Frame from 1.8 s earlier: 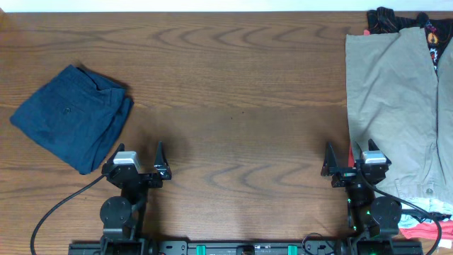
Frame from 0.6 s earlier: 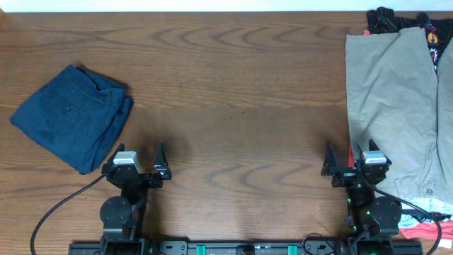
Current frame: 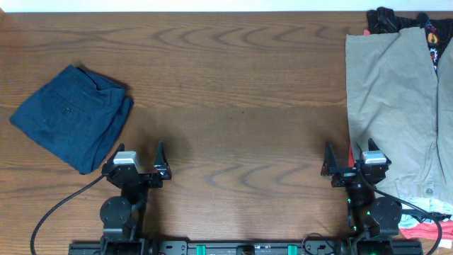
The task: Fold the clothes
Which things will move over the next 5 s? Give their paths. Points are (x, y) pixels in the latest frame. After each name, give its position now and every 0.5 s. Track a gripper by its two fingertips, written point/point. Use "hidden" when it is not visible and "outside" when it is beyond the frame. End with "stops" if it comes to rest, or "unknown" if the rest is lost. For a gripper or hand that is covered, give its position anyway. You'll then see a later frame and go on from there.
khaki shorts: (405, 117) (405, 117) (405, 117) (405, 117) (405, 117) (405, 117) (403, 117) (395, 119) (368, 118) (352, 117) (352, 117)
robot's left gripper: (124, 144)/(161, 143) (126, 146)/(162, 145) (130, 154)/(165, 152) (133, 161)/(168, 159) (134, 163)/(169, 161) (134, 163)/(170, 161) (135, 163)/(170, 161) (135, 163)/(170, 161) (135, 160)/(170, 158) (146, 163)/(178, 154) (183, 159)/(212, 152)
robot's right gripper: (328, 143)/(367, 139) (329, 142)/(367, 140) (332, 122)/(371, 122) (326, 107)/(361, 107) (337, 108)/(363, 109) (352, 113)/(357, 113) (358, 93)/(358, 93) (345, 74)/(345, 74) (261, 77)/(270, 72) (286, 105)/(320, 99) (305, 112)/(340, 112)

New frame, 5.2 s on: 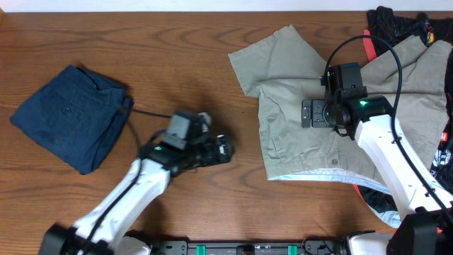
khaki shorts: (352, 117) (352, 117) (344, 120) (297, 130) (270, 130) (244, 130) (239, 130) stops
robot's left gripper: (205, 155)/(234, 151) (254, 159)/(279, 155) (276, 170)/(276, 170) (200, 150)/(201, 150) (134, 148)/(152, 122) (156, 182)/(179, 160) (163, 186)/(186, 166) (163, 177)/(185, 158) (162, 167)/(184, 149) (161, 179)/(184, 159) (159, 181)/(183, 161)
robot's right gripper: (305, 113)/(340, 113) (321, 116)/(357, 121) (324, 117)/(360, 122) (332, 117)/(368, 124) (317, 107)/(351, 111) (272, 82)/(301, 77) (244, 84)/(270, 76) (251, 75)/(259, 73) (271, 75)/(271, 75) (265, 76)/(284, 74) (249, 73)/(269, 70)

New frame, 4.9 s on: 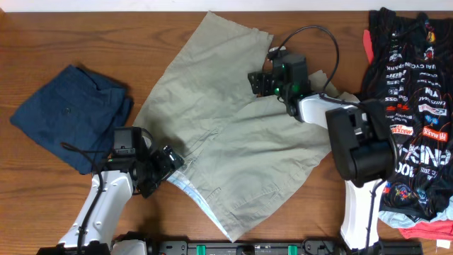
khaki shorts: (239, 130) (239, 130) (252, 127) (258, 121) (253, 114) (243, 106) (236, 103) stops
robot's left gripper: (160, 181)/(183, 161) (159, 181)/(183, 161) (157, 164)/(179, 146) (161, 152)/(179, 137) (185, 130)/(185, 130) (154, 71)/(163, 65) (149, 148)/(175, 129) (146, 186)/(173, 164) (153, 193)/(177, 171) (159, 178)/(176, 162) (168, 181)/(169, 180)
robot's right gripper: (249, 75)/(270, 72) (258, 70)/(259, 70) (281, 72)/(281, 72) (303, 75)/(303, 75) (303, 77)/(303, 77) (290, 69)/(308, 72) (300, 91)/(329, 99) (310, 127)/(336, 147) (305, 155)/(330, 178) (306, 160)/(330, 183) (318, 157)/(320, 159)

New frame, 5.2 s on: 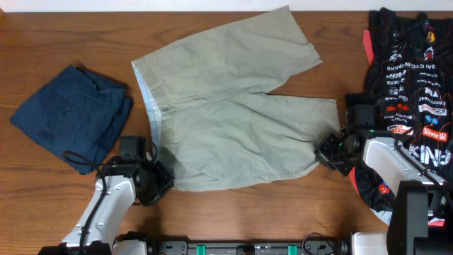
khaki shorts: (234, 106) (230, 115) (234, 106) (230, 98) (225, 92) (223, 91) (225, 92) (234, 96) (244, 99) (244, 111) (229, 116)
robot's left gripper: (171, 185)/(171, 184) (172, 202)/(173, 202) (166, 176)/(167, 176) (150, 132)/(151, 131) (149, 99)/(149, 99) (136, 121)/(142, 114) (142, 142)/(158, 123) (149, 135)/(169, 119) (166, 125)/(169, 123) (172, 142)/(173, 142) (163, 121)/(163, 121)
robot's right gripper: (318, 159)/(318, 159) (336, 152)/(336, 152) (353, 117)/(353, 117) (321, 57)/(321, 57) (291, 35)/(293, 35) (278, 57)/(297, 58) (295, 77)/(310, 77) (310, 94)/(324, 94) (308, 95)/(324, 95) (279, 103)/(287, 101) (234, 144)/(241, 139)

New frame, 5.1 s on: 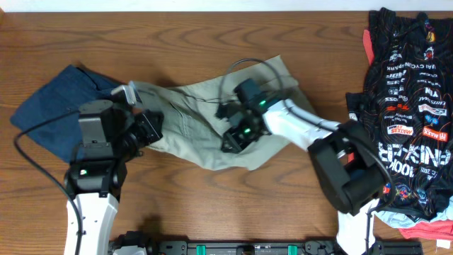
khaki shorts: (225, 117) (216, 123) (219, 124) (228, 125) (235, 126) (237, 126) (239, 126) (243, 127) (166, 118) (90, 108) (71, 111)
robot's left gripper: (160, 114)/(161, 114) (159, 117)/(160, 117) (161, 117)/(161, 117) (197, 108)/(198, 108) (242, 109)/(249, 109) (196, 117)/(224, 109) (181, 128)/(208, 117) (204, 120)/(205, 119) (125, 60)/(126, 60) (45, 110)/(46, 108) (43, 149)/(53, 117)
robot's right gripper: (222, 151)/(229, 146) (210, 154)/(219, 145) (279, 99)/(294, 94) (286, 114)/(298, 112) (275, 127)/(286, 123) (297, 122)/(313, 121) (298, 113)/(315, 111) stops

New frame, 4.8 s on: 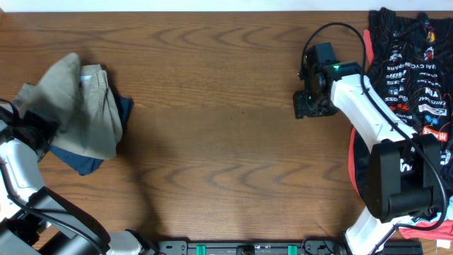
khaki shorts: (73, 108) (67, 115) stops
robot's left gripper: (46, 131)/(52, 119) (15, 149)/(23, 112) (105, 119)/(134, 100) (137, 158)/(171, 150) (118, 168)/(158, 164) (113, 169)/(154, 167) stops
robot's right gripper: (297, 113)/(315, 111) (295, 110)/(316, 108) (278, 105)/(309, 105) (312, 117)/(343, 126) (318, 112)/(350, 117) (326, 119)/(361, 121) (326, 119)/(361, 121) (326, 119)/(361, 121) (331, 121)/(369, 122) (323, 136)/(362, 128) (316, 148)/(354, 138)

